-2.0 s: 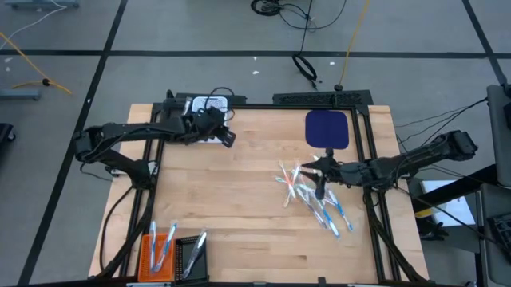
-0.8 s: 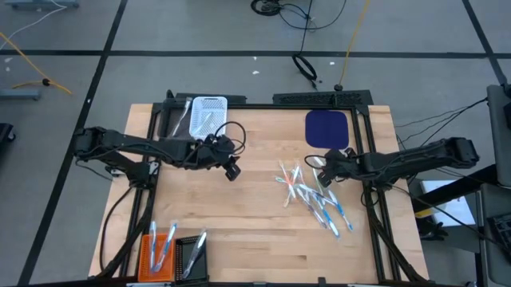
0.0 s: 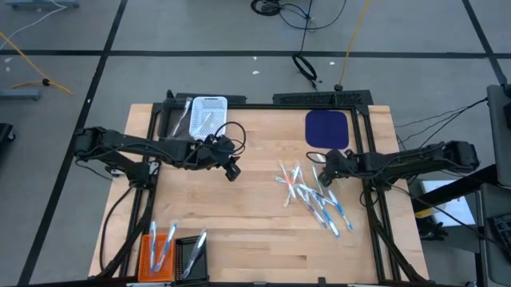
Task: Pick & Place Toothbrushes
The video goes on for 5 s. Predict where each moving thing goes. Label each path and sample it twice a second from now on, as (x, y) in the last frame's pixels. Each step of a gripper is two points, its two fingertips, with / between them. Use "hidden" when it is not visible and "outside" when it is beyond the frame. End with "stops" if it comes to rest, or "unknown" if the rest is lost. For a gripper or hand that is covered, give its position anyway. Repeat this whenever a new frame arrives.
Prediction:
pink and white toothbrush: (328, 171) (321, 168) (303, 168) (299, 173) (301, 176) (302, 179) stops
robot's left gripper: (236, 152)/(240, 157) (236, 152)/(240, 157) (252, 157)/(255, 163) (263, 166)/(265, 173) (279, 176)/(280, 183) (281, 182)/(282, 190) (281, 179)/(282, 187) (281, 179)/(282, 187) (281, 183)/(282, 191) (281, 182)/(282, 190) (281, 178)/(283, 185)
robot's right gripper: (324, 169)/(328, 166) (320, 160)/(320, 159) (300, 163)/(300, 162) (300, 173)/(300, 173) (299, 178)/(299, 178) stops

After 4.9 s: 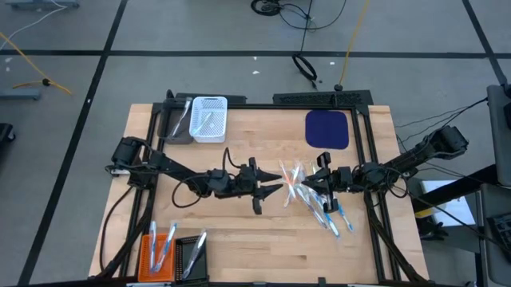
pink and white toothbrush: (302, 180) (302, 180) (302, 180) (302, 181) (302, 181) (302, 181) (302, 181) (301, 181) (295, 187) (254, 210) (254, 210)
robot's left gripper: (281, 178)/(283, 186) (300, 185)/(301, 193) (304, 187)/(306, 195) (284, 201)/(285, 209) (237, 231)/(239, 239) (207, 227)/(211, 233) (202, 223)/(207, 229) (199, 226)/(205, 231) (203, 227)/(208, 233) stops

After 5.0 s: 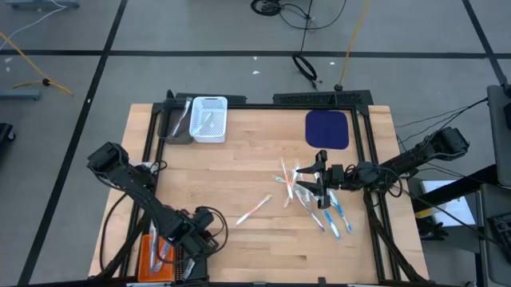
gray and white toothbrush: (195, 254) (193, 254) (192, 248) (192, 238) (187, 218) (175, 169) (175, 134) (178, 126) (180, 119) stops
robot's left gripper: (202, 231)/(207, 236) (203, 232)/(205, 235) (205, 233)/(205, 233) (208, 226)/(208, 226) (203, 187)/(204, 187) (183, 145)/(183, 145) (165, 112)/(165, 112) (167, 97)/(167, 97) (171, 93)/(171, 93) (171, 94)/(172, 94) (168, 98)/(172, 98)

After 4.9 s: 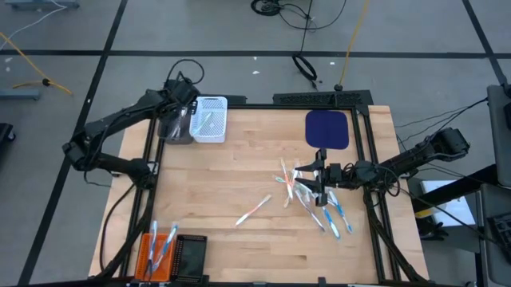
robot's left gripper: (170, 96)/(173, 97) (178, 105)/(182, 106) (210, 142)/(212, 145) (231, 185)/(233, 189) (241, 206)/(243, 209) (242, 205)/(243, 209) (242, 206)/(243, 209) (242, 205)/(244, 208) (242, 205)/(244, 208) (244, 204)/(246, 207) (252, 205)/(254, 209)
robot's right gripper: (295, 178)/(295, 169) (295, 178)/(295, 170) (295, 178)/(295, 170) (294, 178)/(295, 170) (290, 181)/(291, 173) (278, 191)/(278, 184) (270, 201)/(269, 194) (270, 201)/(269, 195) (272, 195)/(272, 195) (275, 185)/(275, 185) (275, 184)/(275, 184)

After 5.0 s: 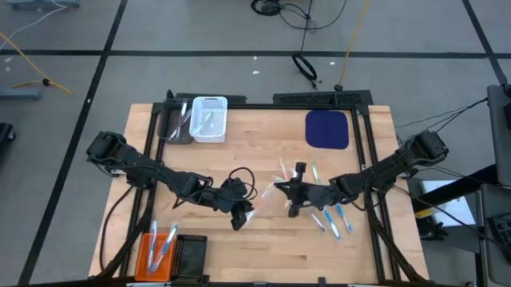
pink and white toothbrush: (259, 202) (259, 201) (259, 201) (257, 199) (245, 205) (230, 213) (217, 222) (205, 233) (197, 243) (190, 254) (190, 254)
robot's left gripper: (252, 205)/(254, 209) (255, 205)/(257, 212) (256, 201)/(259, 211) (257, 201)/(257, 202) (253, 203)/(253, 203) (236, 214)/(236, 214) (214, 229)/(214, 229) (200, 241)/(200, 241) (197, 250)/(198, 250) (189, 257)/(189, 257) (190, 255)/(191, 255)
robot's right gripper: (275, 184)/(275, 184) (274, 183)/(274, 183) (275, 183)/(275, 183) (274, 184)/(274, 184) (273, 189)/(274, 184) (282, 190)/(284, 177) (282, 179)/(286, 167) (282, 164)/(286, 153) (283, 150)/(288, 140) stops

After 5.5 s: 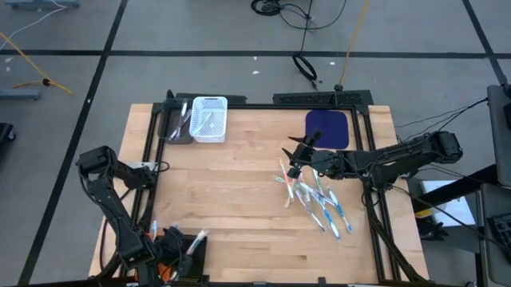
robot's left gripper: (188, 256)/(189, 257) (188, 248)/(193, 253) (192, 244)/(197, 248) (214, 205)/(219, 212) (226, 190)/(231, 196) (228, 184)/(233, 189) (228, 184)/(233, 189) (228, 184)/(233, 189) (228, 183)/(233, 189) (232, 185)/(237, 191) (251, 192)/(255, 199)
robot's right gripper: (283, 148)/(289, 138) (283, 148)/(289, 138) (285, 149)/(290, 139) (294, 143)/(300, 135) (298, 155)/(304, 149) (299, 163)/(304, 158) (297, 167)/(302, 162) (297, 166)/(299, 164) (295, 161)/(295, 161) (293, 165)/(293, 165) (295, 177)/(295, 177)

